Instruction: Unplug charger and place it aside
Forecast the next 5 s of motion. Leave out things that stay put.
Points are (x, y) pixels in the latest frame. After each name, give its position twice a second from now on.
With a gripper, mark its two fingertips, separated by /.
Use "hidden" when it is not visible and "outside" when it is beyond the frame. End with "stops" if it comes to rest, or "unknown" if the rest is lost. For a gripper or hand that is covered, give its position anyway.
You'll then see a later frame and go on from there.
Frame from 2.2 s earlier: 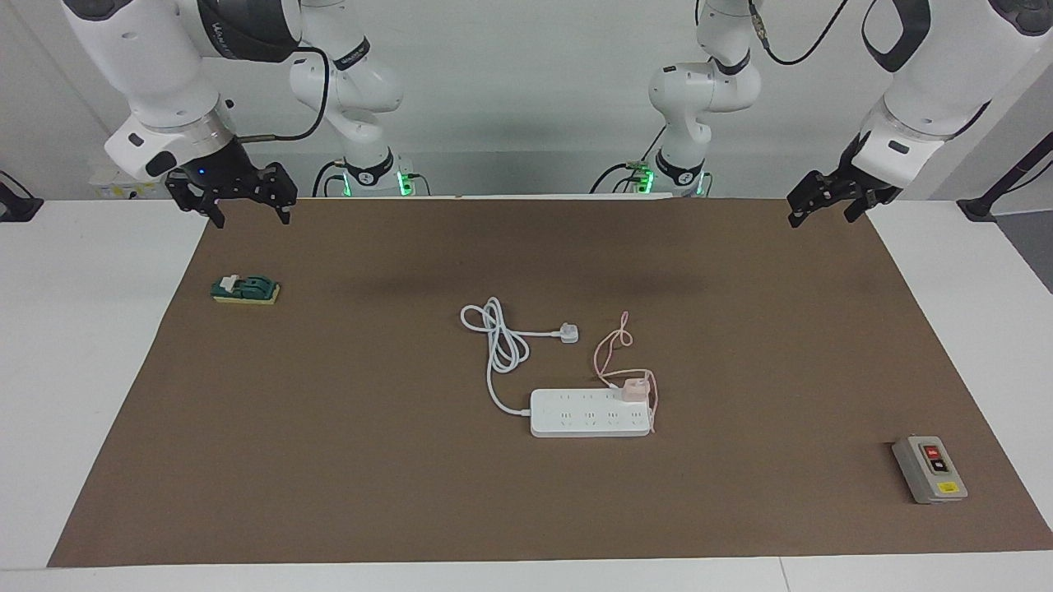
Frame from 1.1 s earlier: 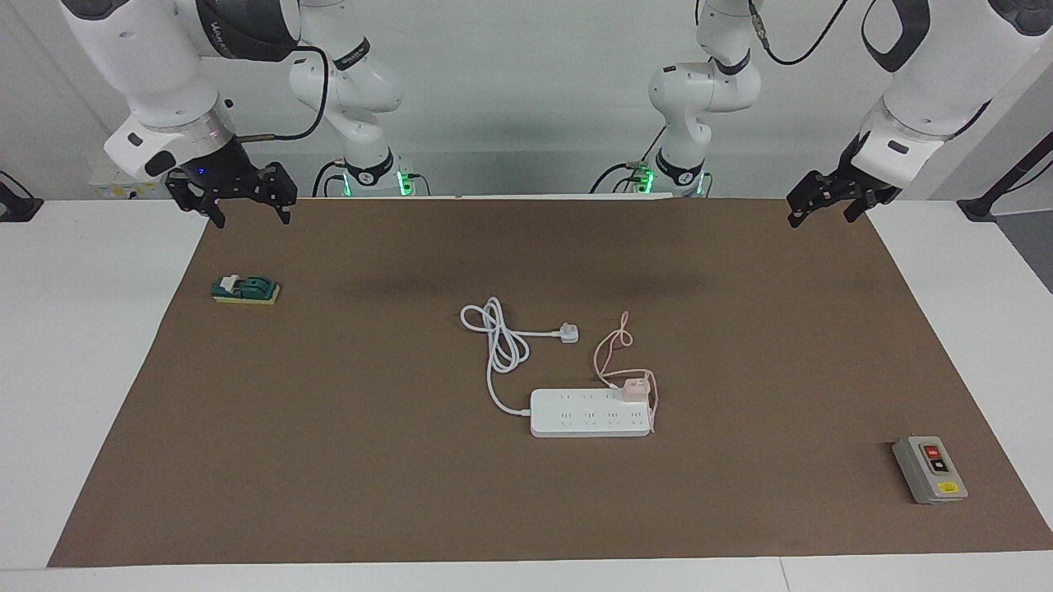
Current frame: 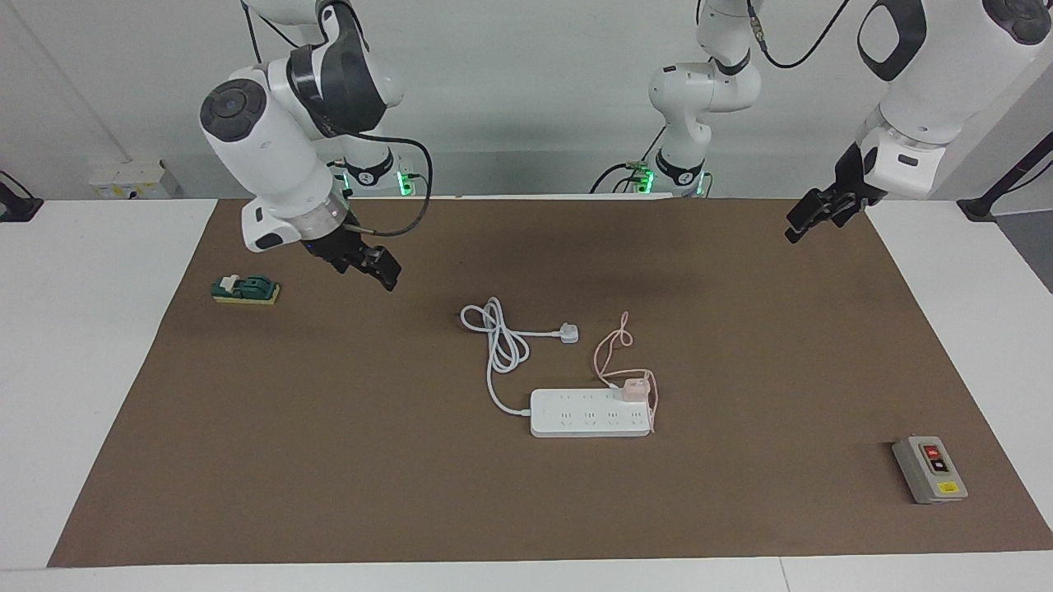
pink charger with cable: (635, 388) (635, 388) (635, 388) (635, 388) (635, 388) (635, 388) (635, 388) (635, 388) (635, 386) (641, 382) (667, 372)
robot's left gripper: (794, 238)/(837, 222) (758, 309)/(781, 272) (734, 376)/(737, 327) (696, 410)/(680, 360) (671, 414)/(655, 367) (653, 406)/(639, 362) (646, 404)/(634, 362) (638, 401)/(629, 369) (635, 391)/(634, 389) (636, 390)/(635, 388) (672, 380)/(671, 378)
robot's right gripper: (344, 269)/(388, 285) (428, 297)/(457, 325) (516, 343)/(528, 384) (549, 376)/(554, 421) (551, 386)/(556, 430) stops

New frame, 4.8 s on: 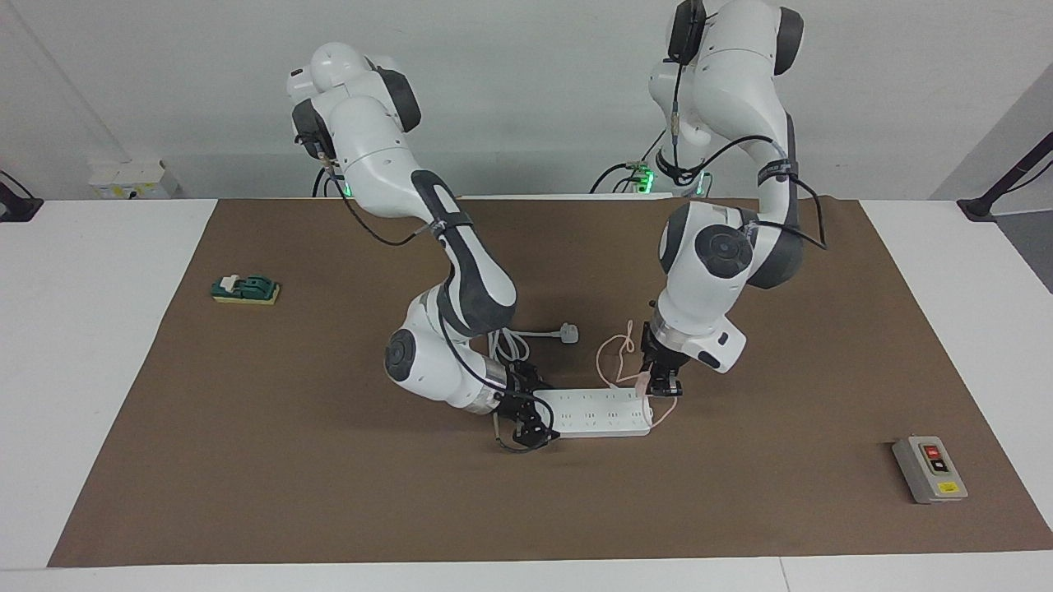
pink charger with cable: (645, 380) (703, 359) (790, 326) (799, 333) (767, 345) (747, 352) stops
robot's left gripper: (652, 385)/(652, 383) (707, 361)/(707, 360) (803, 323)/(803, 321) (815, 328)/(815, 327) (811, 336)/(822, 300) (816, 299)/(846, 271) (811, 236)/(855, 223) (796, 227)/(842, 219) (791, 230)/(841, 227) (791, 230)/(841, 227) (778, 237)/(829, 235)
robot's right gripper: (548, 393)/(555, 434) (548, 393)/(555, 434) (548, 392)/(555, 436) (513, 371)/(520, 419) (404, 307)/(429, 344) (282, 276)/(335, 284) (232, 244)/(294, 240) (237, 225)/(298, 220) (224, 238)/(284, 235) stops

